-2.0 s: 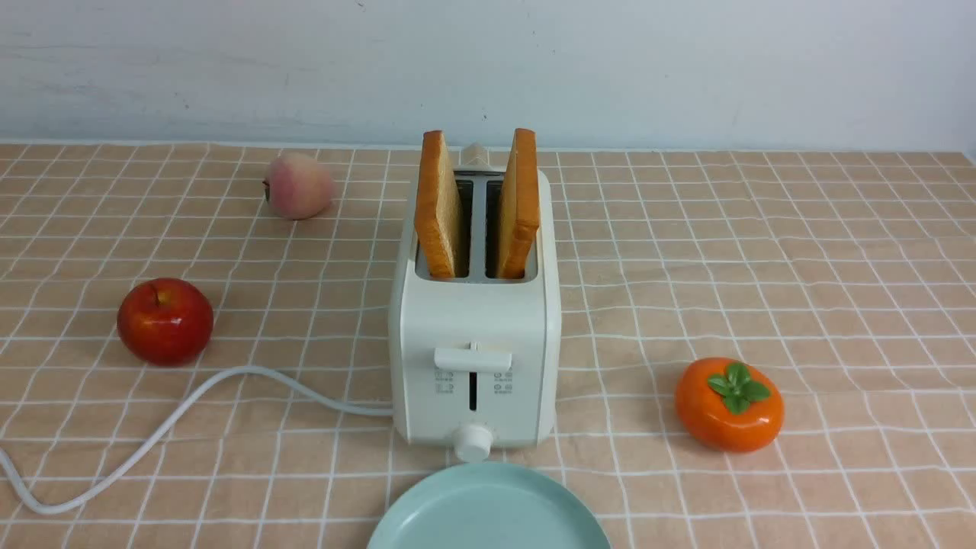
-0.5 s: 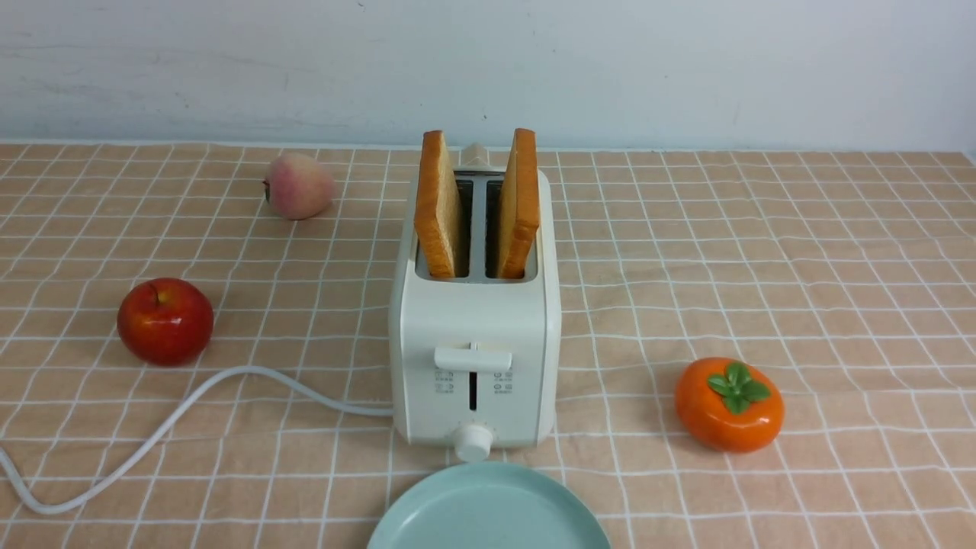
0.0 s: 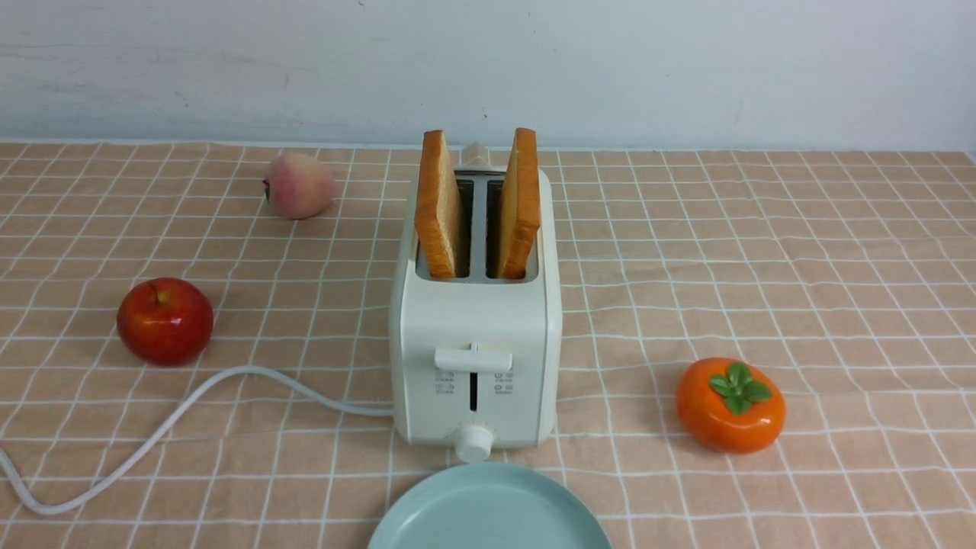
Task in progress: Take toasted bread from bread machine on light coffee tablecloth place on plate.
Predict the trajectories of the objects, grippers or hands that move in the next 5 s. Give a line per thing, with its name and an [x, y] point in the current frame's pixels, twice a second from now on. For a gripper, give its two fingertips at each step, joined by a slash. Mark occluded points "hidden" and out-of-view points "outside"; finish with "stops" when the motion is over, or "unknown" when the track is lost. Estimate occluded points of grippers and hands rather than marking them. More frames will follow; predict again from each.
toasted bread slice: [438, 209] [438, 209] [438, 209] [438, 209] [438, 209] [347, 93] [392, 406] [438, 503] [475, 519] [505, 531] [505, 531]
robot's left gripper: outside outside [238, 246]/[238, 246] [375, 185]/[403, 184] [399, 209]/[464, 196] [329, 41]/[338, 38] [276, 394]/[286, 391] [469, 532]/[476, 529] [413, 547]/[453, 542] [209, 472]/[209, 472] outside
robot's right gripper: outside outside [935, 411]/[937, 411] [921, 390]/[925, 391] [905, 388]/[911, 390] [903, 389]/[909, 391] [900, 388]/[909, 390] [899, 378]/[910, 381] [899, 375]/[911, 378] [768, 247]/[785, 251] [550, 180]/[602, 183]

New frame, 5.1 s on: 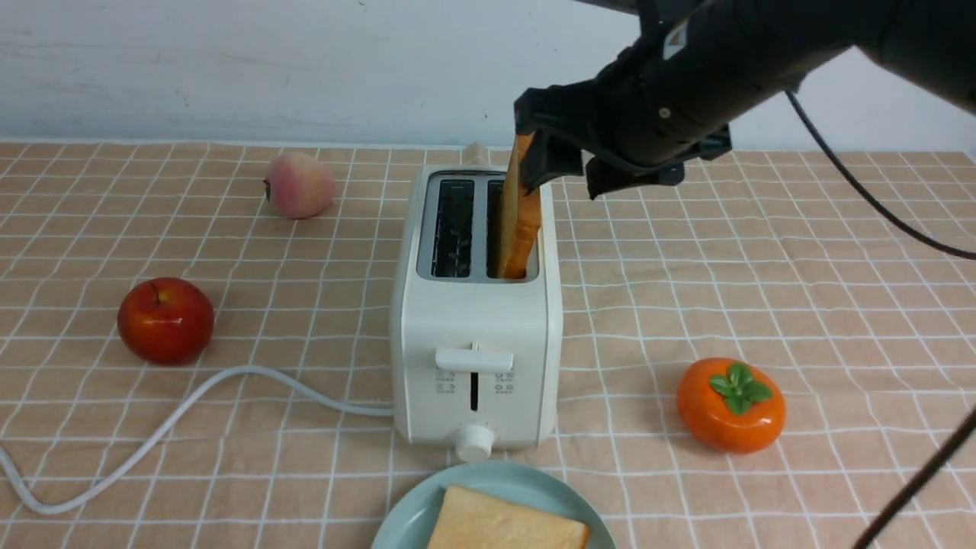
toasted bread slice: [518, 207] [528, 313] [538, 419] [530, 508] [488, 526] [497, 531] stops
robot's left gripper: outside outside outside outside outside outside outside [12, 453]/[12, 453] [43, 446]/[43, 446] [48, 461]/[49, 461] outside
robot's right gripper: [530, 176]/[589, 181] [533, 195]/[546, 195] [708, 125]/[727, 122] outside outside [629, 464]/[679, 435] outside outside outside stops

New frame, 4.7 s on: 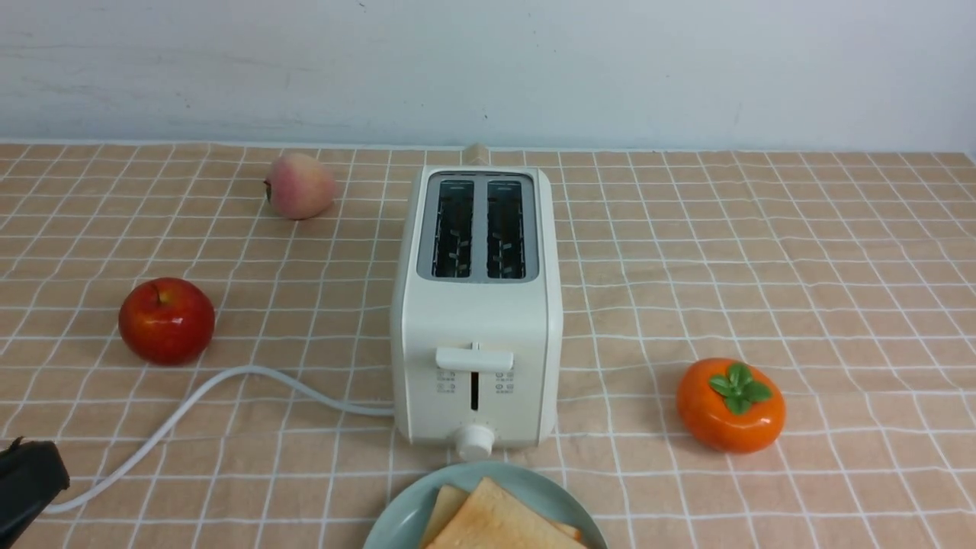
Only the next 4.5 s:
robot's left gripper: [43, 468]/[45, 468] outside outside stops

